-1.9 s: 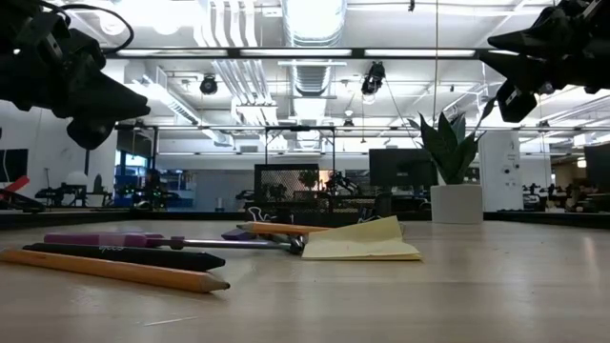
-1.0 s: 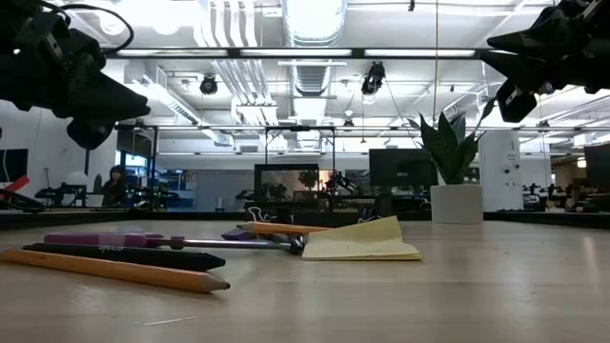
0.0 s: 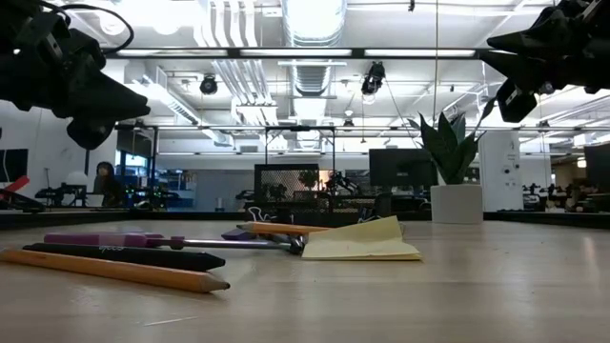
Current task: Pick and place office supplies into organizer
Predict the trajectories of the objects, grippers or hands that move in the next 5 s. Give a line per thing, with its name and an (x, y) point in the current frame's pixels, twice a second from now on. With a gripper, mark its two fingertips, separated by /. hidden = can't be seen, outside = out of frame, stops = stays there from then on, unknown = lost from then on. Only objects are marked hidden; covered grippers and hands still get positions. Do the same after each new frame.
black binder clip: (374, 226) (374, 226) (374, 226) (374, 226) (374, 226) (374, 226) (374, 226) (372, 226) (340, 204) (274, 191) (280, 203)
robot's left gripper: (146, 112)/(144, 105) (146, 112)/(144, 105) (146, 111)/(144, 104) (149, 98)/(147, 90) (152, 47)/(149, 36) (153, 53)/(151, 43) (156, 67)/(155, 57) (157, 70)/(155, 60) stops
robot's right gripper: (486, 46)/(480, 55) (485, 46)/(480, 55) (466, 62)/(464, 70) (466, 100)/(467, 107) (433, 68)/(433, 77) (459, 207)/(459, 211) (402, 203)/(404, 201) (367, 241)/(371, 237) (314, 168)/(315, 168) (276, 190)/(276, 189) (282, 187)/(289, 185)

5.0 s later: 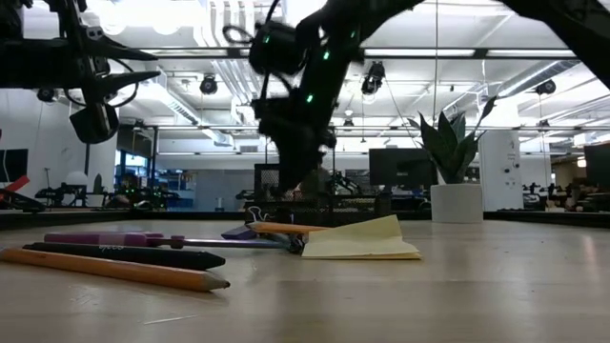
black binder clip: (283, 222) (283, 222) (283, 222) (283, 222) (281, 215) (271, 179) (274, 179) (284, 206) (284, 213) hidden hidden
black binder clip: (259, 221) (259, 221) (259, 221) (259, 221) (258, 221) (254, 221) (251, 221) (251, 221) (251, 221) (248, 221) (241, 222)
robot's right gripper: (282, 187)/(289, 185) (305, 203)/(292, 192) (296, 197)/(276, 190) (291, 218)/(269, 209) (290, 225)/(276, 218) (286, 219)/(285, 218) (282, 166)/(282, 166) (286, 183)/(292, 183) (246, 187)/(242, 183) (244, 226)/(239, 220) (251, 221)/(250, 220)

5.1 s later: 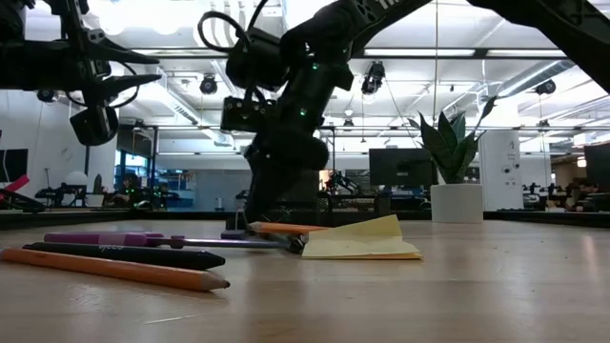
black binder clip: (240, 222) (239, 222) (238, 223) (237, 223) (237, 223) (236, 223) (234, 223) (232, 223) (229, 224) (225, 224) (221, 224)
robot's right gripper: (246, 218)/(245, 218) (239, 213)/(239, 212) (227, 209)/(226, 203) (240, 233)/(237, 228) (236, 217)/(236, 217) (232, 187)/(233, 186) (229, 203)/(228, 196) (235, 224)/(232, 218) (235, 222)/(235, 221) (228, 217)/(229, 215) (218, 206)/(220, 202)

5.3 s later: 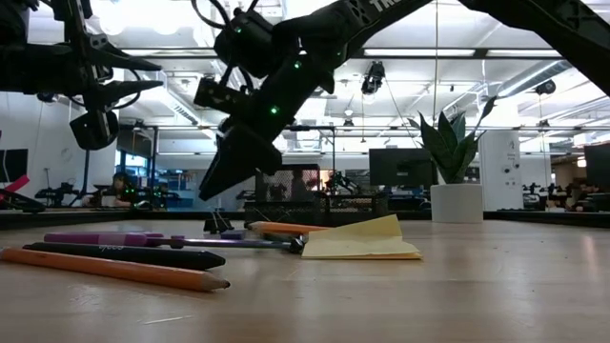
black binder clip: (218, 224) (224, 224) (243, 223) (250, 190) (271, 172) (296, 209) (293, 213) stops
robot's right gripper: (200, 197)/(201, 190) (214, 223)/(213, 216) (237, 231)/(236, 227) (234, 177)/(234, 177) (268, 184)/(268, 184) (290, 195)/(292, 193) (267, 171)/(258, 172) (252, 214)/(237, 204) (228, 223)/(210, 210) (234, 228)/(221, 220) (228, 223)/(231, 218)

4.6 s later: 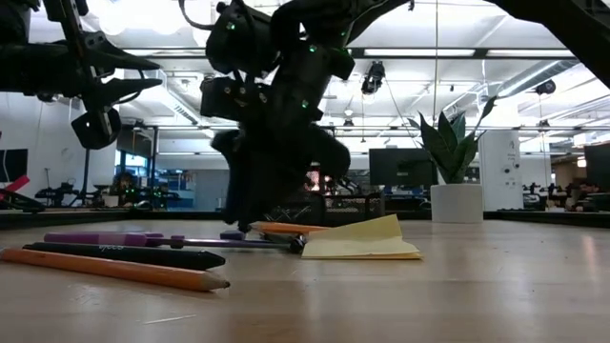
purple eraser: (232, 235) (229, 235) (228, 235) (261, 235) (272, 212) (304, 194) hidden hidden hidden hidden hidden
orange pencil: (299, 230) (299, 230) (299, 230) (309, 230) (320, 231) stops
robot's left gripper: (160, 82)/(158, 72) (160, 82)/(158, 72) (160, 82)/(158, 72) (160, 83)/(158, 72) (156, 79)/(154, 69) (152, 81)/(149, 71) (149, 95)/(148, 84) (150, 96)/(149, 85) (150, 96)/(149, 85) (150, 89)/(148, 78) (146, 82)/(144, 71)
robot's right gripper: (240, 230)/(229, 224) (213, 219)/(215, 213) (194, 227)/(213, 229) (254, 235)/(259, 221) (268, 210)/(284, 205) (301, 157)/(313, 153) (289, 198)/(279, 186) (271, 175)/(289, 182) (312, 199)/(328, 200) (287, 214)/(312, 213) (272, 220)/(305, 218)

